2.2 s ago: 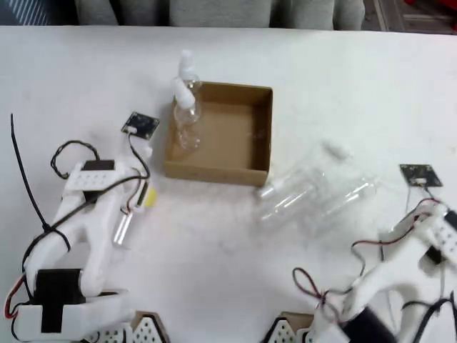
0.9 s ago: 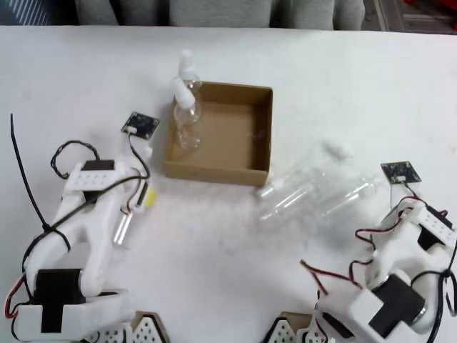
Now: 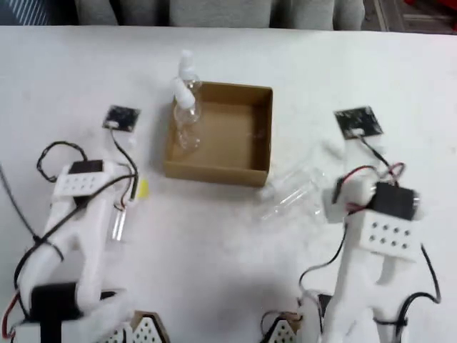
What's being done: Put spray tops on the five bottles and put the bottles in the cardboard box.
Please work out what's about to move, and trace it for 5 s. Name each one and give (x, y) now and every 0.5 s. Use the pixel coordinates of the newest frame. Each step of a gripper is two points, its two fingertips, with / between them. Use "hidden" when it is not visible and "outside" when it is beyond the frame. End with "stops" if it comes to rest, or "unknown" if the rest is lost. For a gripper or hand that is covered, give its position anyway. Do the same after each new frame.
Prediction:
clear plastic bottle: (121, 207) (131, 170) (179, 182) (184, 191) stops
white spray top with tube: hidden (286, 149) (261, 101) (258, 51) (234, 67) (228, 76) (231, 83) (217, 98) (215, 96) (213, 93) (220, 89)
left gripper: (113, 177)/(146, 181) (118, 141)/(159, 146) (171, 146)/(211, 161) (176, 164)/(216, 171) (176, 163)/(216, 170) (176, 163)/(216, 170) (181, 159)/(216, 171) stops
right gripper: (341, 197)/(354, 200) (276, 145)/(294, 144) (246, 86)/(271, 81) (253, 25)/(280, 35) (226, 44)/(253, 49) (218, 56)/(246, 59) (219, 64)/(248, 67) (205, 80)/(233, 80) (203, 76)/(232, 76) (201, 73)/(231, 73) (209, 69)/(239, 69)

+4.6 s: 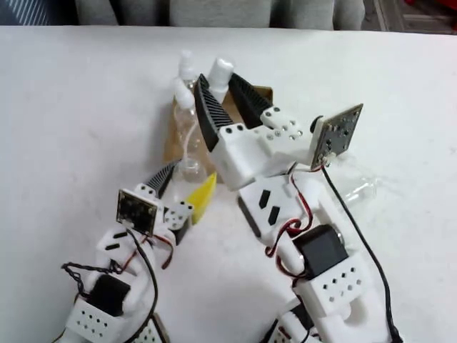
white spray top with tube: (213, 93) (222, 89) (223, 84) (220, 97) (212, 115) (199, 138) (191, 150) (190, 155) (190, 155) (189, 155) (189, 161)
right gripper: (201, 73)/(231, 72) (211, 69)/(241, 69) (211, 64)/(242, 64) (209, 79)/(238, 79) (201, 98)/(228, 97) (187, 123)/(212, 121) (179, 138)/(202, 133) (176, 145)/(203, 135) (180, 138)/(207, 126) (188, 116)/(199, 113) (189, 131)/(196, 129)

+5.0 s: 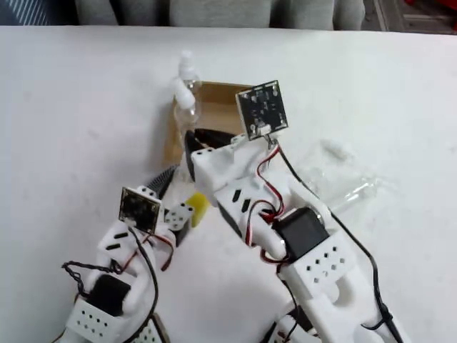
clear plastic bottle: (183, 196) (183, 195) (183, 194) (181, 191) (175, 175) (164, 158) (170, 134) (184, 124) (185, 125) stops
white spray top with tube: (189, 161) (189, 161) (190, 159) (187, 156) (176, 141) (155, 130) (165, 98) (184, 89) (186, 91) (187, 93) (189, 96)
left gripper: (179, 164)/(215, 179) (179, 164)/(215, 177) (179, 162)/(215, 174) (176, 161)/(212, 172) (163, 147)/(207, 153) (143, 130)/(193, 138) (154, 101)/(201, 110) (174, 95)/(214, 103) (175, 96)/(214, 104) (177, 97)/(214, 104) (179, 98)/(214, 105)
right gripper: (189, 131)/(196, 129) (189, 115)/(196, 113) (270, 149)/(277, 148) (320, 191)/(326, 191) (326, 194)/(333, 194) (329, 190)/(336, 191) stops

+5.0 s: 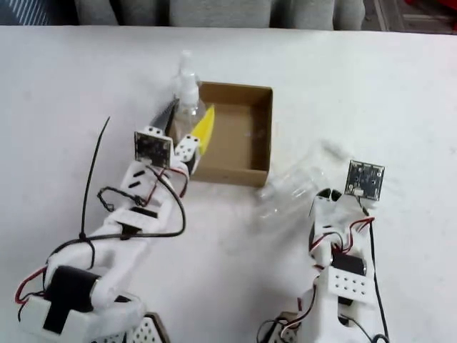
clear plastic bottle: (187, 126) (185, 128) (183, 129) (181, 131) (181, 135) (181, 139) (180, 141) (180, 142) (179, 143) (180, 146) (181, 147)
white spray top with tube: (189, 96) (187, 97) (185, 97) (183, 99) (183, 103) (182, 107) (180, 110) (180, 111) (179, 111) (177, 123) (178, 124)
left gripper: (179, 98)/(214, 105) (177, 99)/(211, 106) (175, 101)/(208, 107) (173, 104)/(206, 109) (172, 110)/(205, 115) (171, 115)/(205, 120) (170, 118)/(203, 123) (170, 119)/(203, 124) (169, 119)/(202, 125) (168, 123)/(212, 132) (168, 123)/(216, 134)

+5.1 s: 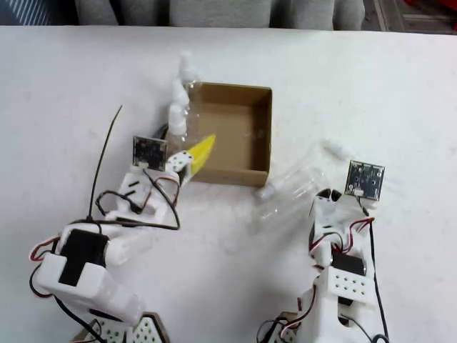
clear plastic bottle: (291, 200) (291, 200) (291, 200) (291, 200) (291, 200) (291, 200) (291, 200) (289, 202) (282, 209) (274, 217) (269, 222)
left gripper: (169, 123)/(216, 134) (163, 135)/(210, 146) (152, 146)/(202, 156) (146, 170)/(200, 182) (144, 195)/(176, 203) (146, 206)/(157, 209) (147, 209)/(153, 211) stops
right gripper: (328, 189)/(334, 189) (328, 189)/(334, 189) (328, 189)/(334, 189) (328, 189)/(334, 189) (328, 189)/(334, 189) (331, 190)/(338, 191) (337, 188)/(343, 189) (339, 186)/(345, 188) (325, 197)/(332, 196) (311, 207)/(319, 205) (295, 222)/(303, 210)

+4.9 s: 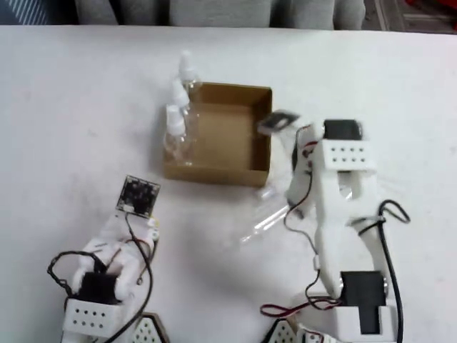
clear plastic bottle: (268, 223) (268, 219) (261, 226) hidden hidden hidden hidden hidden hidden (424, 257) (424, 257)
right gripper: (301, 216)/(308, 212) (276, 241)/(283, 208) (268, 249)/(271, 211) (267, 245)/(269, 211) (267, 243)/(265, 214) (289, 227)/(296, 211) (326, 204)/(351, 204) (400, 237)/(423, 250) (408, 247)/(436, 256) (405, 226)/(436, 239) (358, 214)/(385, 210)

